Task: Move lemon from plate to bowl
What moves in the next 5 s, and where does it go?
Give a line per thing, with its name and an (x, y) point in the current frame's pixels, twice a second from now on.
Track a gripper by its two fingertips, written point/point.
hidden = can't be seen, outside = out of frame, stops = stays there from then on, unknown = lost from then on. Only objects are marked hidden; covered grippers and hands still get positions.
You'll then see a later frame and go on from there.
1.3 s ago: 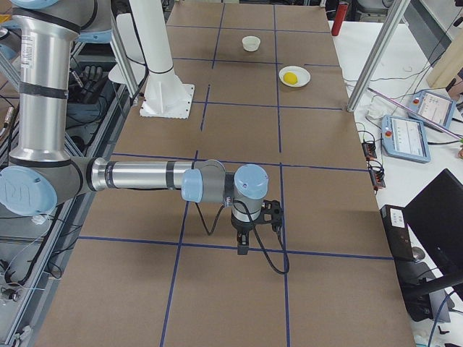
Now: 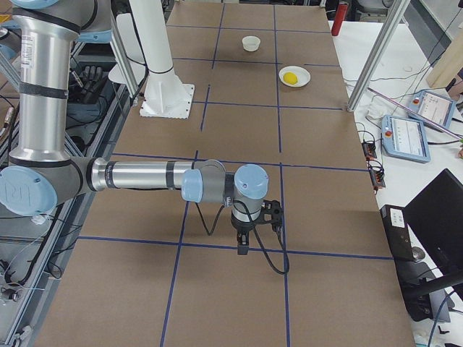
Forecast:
yellow lemon: (290, 78) (290, 78) (290, 78) (290, 78) (290, 78) (290, 78) (290, 78) (291, 78) (289, 66) (287, 54) (277, 48)
right gripper: outside outside outside (287, 69)/(287, 62) (289, 75)/(289, 69) (288, 79)/(289, 72) (288, 81)/(288, 75) (288, 82)/(289, 77) (286, 70)/(287, 65) (284, 58)/(285, 53) (274, 52)/(275, 47)

